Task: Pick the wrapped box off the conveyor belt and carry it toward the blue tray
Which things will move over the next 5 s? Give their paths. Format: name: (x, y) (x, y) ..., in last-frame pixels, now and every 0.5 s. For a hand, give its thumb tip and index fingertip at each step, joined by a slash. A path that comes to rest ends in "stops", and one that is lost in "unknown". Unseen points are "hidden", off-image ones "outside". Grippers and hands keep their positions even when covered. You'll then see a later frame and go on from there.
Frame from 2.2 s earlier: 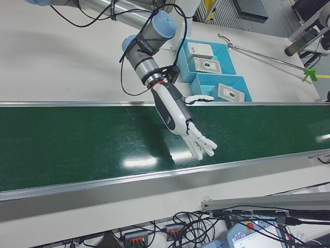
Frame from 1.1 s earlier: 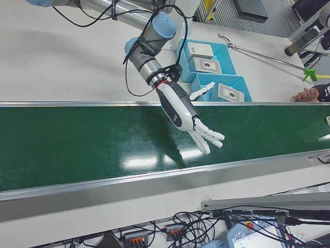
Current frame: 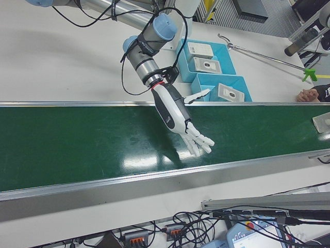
wrapped white box: (325, 122) (322, 122) (319, 121) (315, 120) (310, 119) (304, 120) (297, 120) (289, 120) (281, 120) (271, 121) (261, 121)

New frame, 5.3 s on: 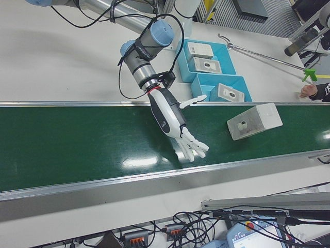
wrapped white box: (255, 121) (244, 122) (234, 122) (223, 122) (213, 121) (211, 117) (238, 99) (265, 80) (288, 64) (284, 65) (280, 67)
white robot hand: (206, 96)/(208, 149) (207, 97)/(211, 149) (208, 99)/(213, 149) (207, 100)/(212, 150) (204, 102)/(211, 144) (205, 102)/(216, 135) (230, 87)/(244, 116) (254, 72)/(271, 97) (275, 59)/(294, 81) (272, 55)/(291, 80) (269, 51)/(287, 79)

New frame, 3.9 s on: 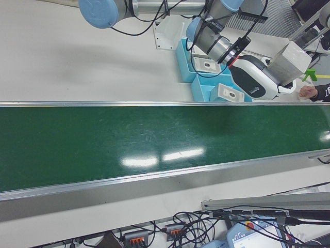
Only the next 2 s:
wrapped white box: (288, 64) (284, 65) (280, 66) (260, 64) (234, 61)
white robot hand: (276, 59)/(295, 81) (273, 55)/(291, 80) (269, 52)/(288, 79) (273, 46)/(292, 78) (278, 40)/(298, 77)

